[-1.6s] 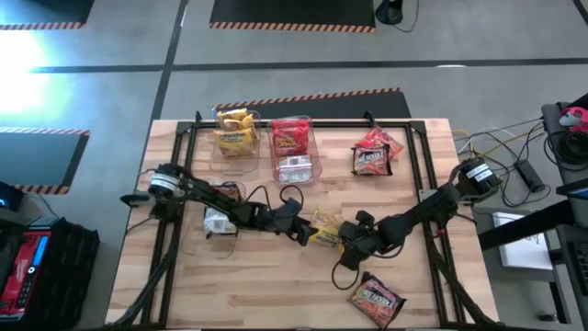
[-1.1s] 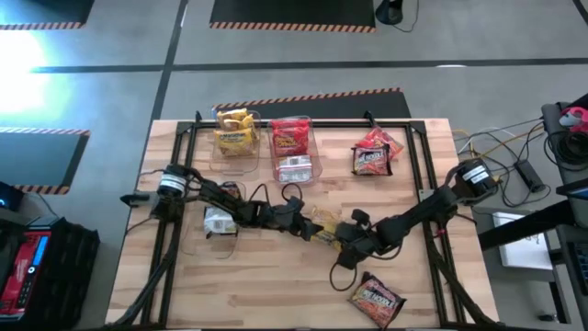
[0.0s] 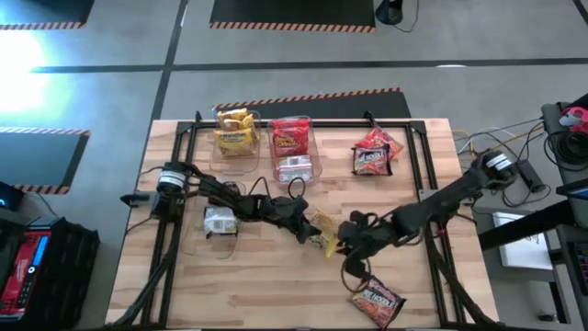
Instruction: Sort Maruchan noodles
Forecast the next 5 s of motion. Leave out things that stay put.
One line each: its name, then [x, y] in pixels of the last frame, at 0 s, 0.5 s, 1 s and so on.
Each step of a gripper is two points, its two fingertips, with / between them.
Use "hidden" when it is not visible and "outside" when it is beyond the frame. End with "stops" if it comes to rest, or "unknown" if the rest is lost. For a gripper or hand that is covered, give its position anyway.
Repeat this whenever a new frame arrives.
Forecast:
yellow noodle packet: [325, 233] [327, 237] [329, 242] [330, 243] [332, 242] [332, 240] [329, 233] [318, 222] [314, 223] stops
robot's left gripper: [318, 229]/[321, 232] [320, 233]/[320, 238] [325, 239]/[325, 245] [328, 240]/[328, 246] [329, 238]/[329, 247] [322, 229]/[322, 241] [303, 219]/[305, 230] [300, 214]/[301, 227] [307, 218]/[307, 232] stops
robot's right gripper: [336, 253]/[337, 248] [339, 244]/[343, 232] [332, 246]/[335, 232] [331, 245]/[333, 234] [332, 245]/[333, 237] [334, 244]/[335, 236] [335, 235]/[336, 227] [320, 223]/[321, 214] [317, 224]/[316, 213] [317, 230]/[316, 219] [320, 231]/[319, 219]

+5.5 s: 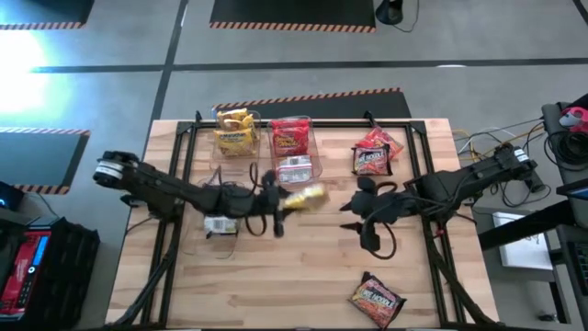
yellow noodle packet: [305, 199] [261, 158] [238, 143] [239, 147] [238, 150] [237, 152] stops
robot's left gripper: [304, 198]/[306, 205] [252, 152]/[256, 158] [225, 147]/[229, 153] [228, 156]/[230, 162] [229, 152]/[231, 158] [224, 144]/[227, 152] [231, 129]/[236, 137] [283, 159]/[286, 168] [295, 204]/[298, 214] [298, 196]/[303, 206] [293, 186]/[299, 195]
robot's right gripper: [340, 225]/[340, 211] [342, 226]/[343, 213] [344, 227]/[344, 214] [344, 227]/[344, 214] [344, 227]/[345, 214] [344, 227]/[345, 214] [345, 227]/[346, 213] [372, 199]/[379, 189] [372, 185]/[382, 181] [365, 168]/[371, 171] [366, 172]/[372, 176]

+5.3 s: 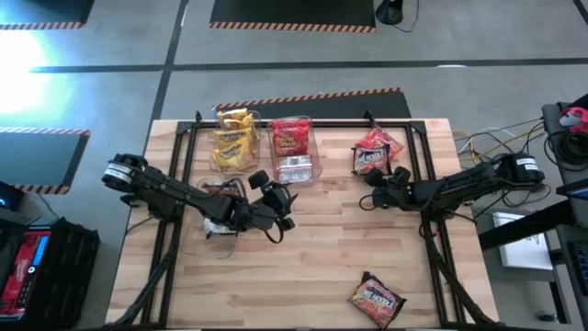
black and red noodle packet: [371, 160] [373, 157] [372, 154] [367, 154] [366, 153] [355, 163] [335, 193] [334, 202] [332, 211] [332, 214] [334, 210]
robot's left gripper: [292, 183]/[297, 193] [291, 182]/[296, 191] [291, 182]/[296, 191] [291, 182]/[296, 191] [291, 182]/[296, 191] [290, 184]/[295, 194] [301, 216]/[302, 227] [295, 216]/[296, 225] stops
robot's right gripper: [370, 172]/[376, 177] [372, 165]/[379, 170] [374, 159]/[381, 163] [372, 159]/[376, 161] [373, 158]/[374, 158] [365, 164]/[365, 164] [346, 195]/[346, 195] [342, 206]/[342, 206] [336, 203]/[337, 203] [335, 209]/[335, 209] [332, 225]/[333, 223]

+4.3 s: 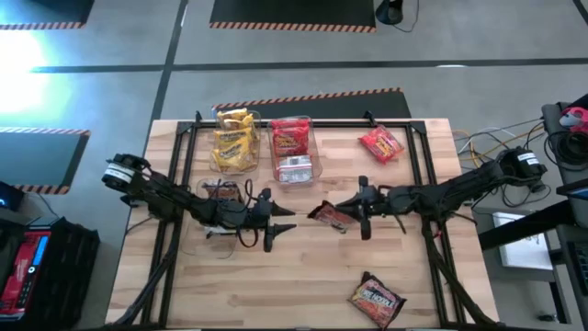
black and red noodle packet: [332, 216] [334, 211] [335, 207] [335, 207] [337, 208] [345, 211] [339, 208] [343, 209] [340, 208] [337, 208] [333, 207]
robot's left gripper: [296, 215]/[296, 225] [295, 217]/[296, 226] [299, 222]/[302, 228] [314, 220]/[317, 227] [314, 205]/[317, 211] [310, 211]/[314, 214] [324, 210]/[328, 214] [325, 208]/[329, 214] [320, 202]/[326, 208] stops
robot's right gripper: [335, 206]/[335, 206] [331, 215]/[331, 215] [347, 221]/[349, 216] [350, 211]/[351, 209] [350, 214]/[351, 213] [354, 219]/[355, 218] [353, 217]/[353, 216] [355, 217]/[356, 216] [354, 218]/[354, 217] [351, 217]/[351, 216] [348, 218]/[348, 217]

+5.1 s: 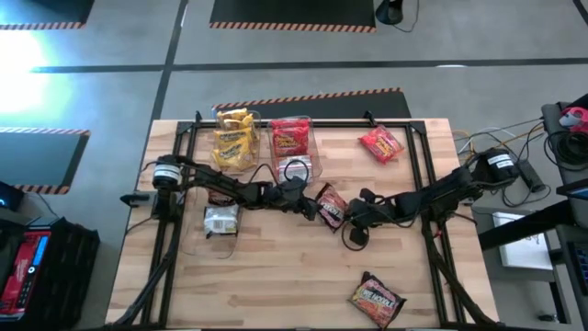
black and red noodle packet: [332, 207] [329, 208] [328, 209] [329, 208] [329, 208] [331, 209] [334, 208] [310, 202] [262, 197] [231, 197] [220, 198]
robot's left gripper: [316, 204]/[323, 208] [313, 202]/[320, 207] [307, 207]/[315, 210] [318, 207]/[325, 209] [321, 207]/[326, 209] [323, 208]/[326, 210] [325, 207]/[328, 209] [306, 199]/[308, 203] [253, 192]/[254, 197] [213, 196]/[215, 201] [204, 199]/[206, 204]
robot's right gripper: [346, 219]/[347, 218] [347, 221]/[347, 219] [347, 221]/[347, 221] [346, 221]/[346, 221] [344, 222]/[344, 222] [341, 223]/[341, 223] [352, 228]/[352, 228] [351, 235]/[351, 235] [344, 236]/[344, 236] stops

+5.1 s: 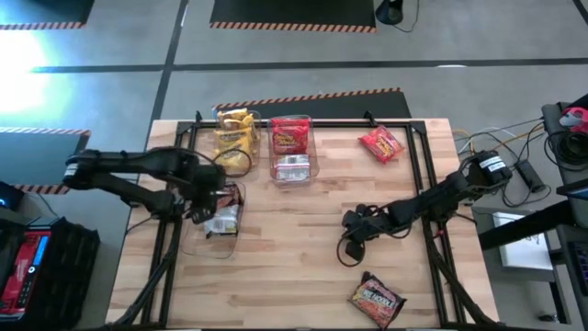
robot's left gripper: [205, 200]/[206, 205] [211, 204]/[211, 209] [214, 201]/[213, 207] [216, 199]/[214, 204] [219, 198]/[217, 205] [222, 189]/[218, 200] [229, 180]/[225, 191] [251, 170]/[253, 182] [293, 219]/[295, 232] [306, 249]/[307, 263] [312, 264]/[312, 278]

